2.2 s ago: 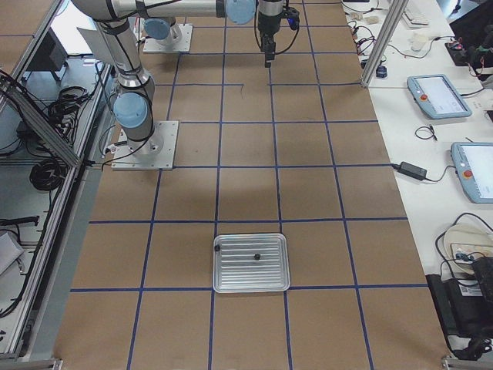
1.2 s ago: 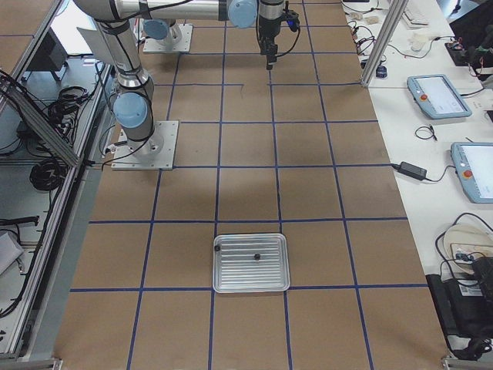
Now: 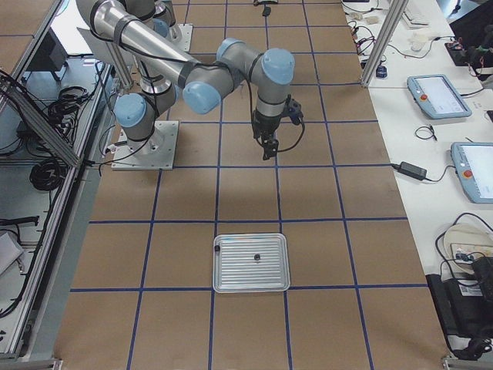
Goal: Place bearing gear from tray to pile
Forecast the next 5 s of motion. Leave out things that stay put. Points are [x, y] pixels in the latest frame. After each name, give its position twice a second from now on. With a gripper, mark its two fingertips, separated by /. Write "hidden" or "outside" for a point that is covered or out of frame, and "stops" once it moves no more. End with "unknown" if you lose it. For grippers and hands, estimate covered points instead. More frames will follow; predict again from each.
small black bearing gear: [217, 248] [217, 248] hidden hidden hidden hidden hidden hidden [270, 183] [269, 134] [267, 89]
robot's right gripper: [257, 140]/[266, 160] [238, 200]/[245, 220] [223, 231]/[229, 251] [222, 241]/[227, 258] [220, 243]/[226, 259] [220, 246]/[224, 257] [219, 249]/[221, 254] [237, 236]/[240, 241] [279, 173]/[283, 176] [283, 118]/[285, 122] [266, 86]/[267, 89]

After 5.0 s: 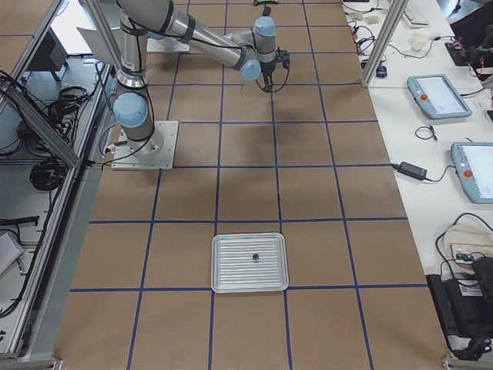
small black bearing gear: [268, 89] [261, 87] [257, 86] hidden hidden [257, 86] [257, 87] [257, 88] [257, 89] hidden hidden
small black bearing gear: [255, 257] [255, 257] [255, 257] [255, 257] hidden hidden hidden hidden [260, 254] [268, 205] [276, 158]
robot's left gripper: outside outside outside outside/[262, 1] [266, 31]/[268, 39] [261, 59]/[262, 70] [257, 69]/[258, 81] [257, 76]/[258, 88] [255, 80]/[256, 89] [256, 82]/[256, 87] [259, 79]/[259, 82]
robot's right gripper: [268, 88]/[268, 91] [261, 79]/[261, 83] [269, 95]/[270, 108] [262, 159]/[266, 177] [251, 220]/[255, 243] [252, 253]/[257, 277] [256, 250]/[262, 274] [254, 255]/[258, 270] [251, 252]/[253, 260] [265, 205]/[268, 212] [267, 148]/[269, 155]

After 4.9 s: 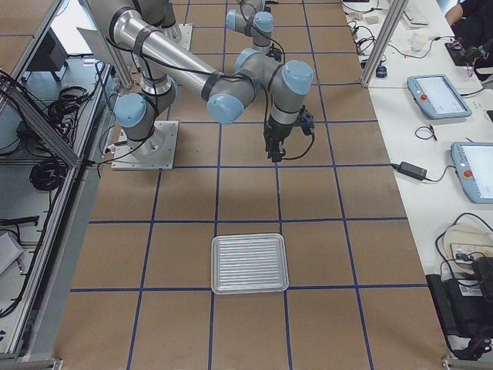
small black bearing gear: [276, 161] [275, 131] [273, 106] [271, 92] [270, 84] stops
robot's left gripper: [258, 80]/[258, 83] [267, 51]/[267, 54] [261, 17]/[261, 19] [247, 9]/[247, 11] [246, 10]/[247, 12] [253, 3]/[253, 10] [262, 16]/[264, 25] [269, 38]/[274, 48] [274, 59]/[281, 69] [274, 71]/[281, 82] [267, 74]/[273, 84]
robot's right gripper: [268, 151]/[270, 157] [268, 128]/[269, 134] [272, 95]/[272, 100] [268, 80]/[268, 84] [269, 80]/[269, 85] [281, 70]/[280, 80] [266, 47]/[265, 59] [262, 48]/[264, 62] [255, 61]/[257, 76] [258, 57]/[260, 72] [260, 60]/[262, 74]

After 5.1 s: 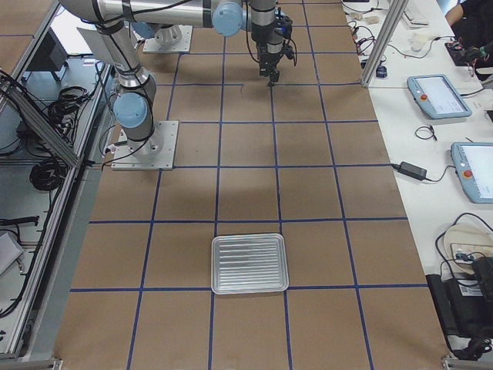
robot's left gripper: [267, 75]/[273, 84] [268, 76]/[272, 83] [267, 78]/[271, 83] [268, 77]/[270, 80] [267, 43]/[267, 46] [258, 12]/[258, 14] [247, 8]/[246, 10] [249, 13]/[249, 15] [251, 15]/[251, 17] [251, 16]/[251, 18] [254, 6]/[255, 14]
robot's right gripper: [260, 60]/[262, 74] [260, 58]/[262, 73] [260, 59]/[262, 74] [263, 54]/[264, 69] stops

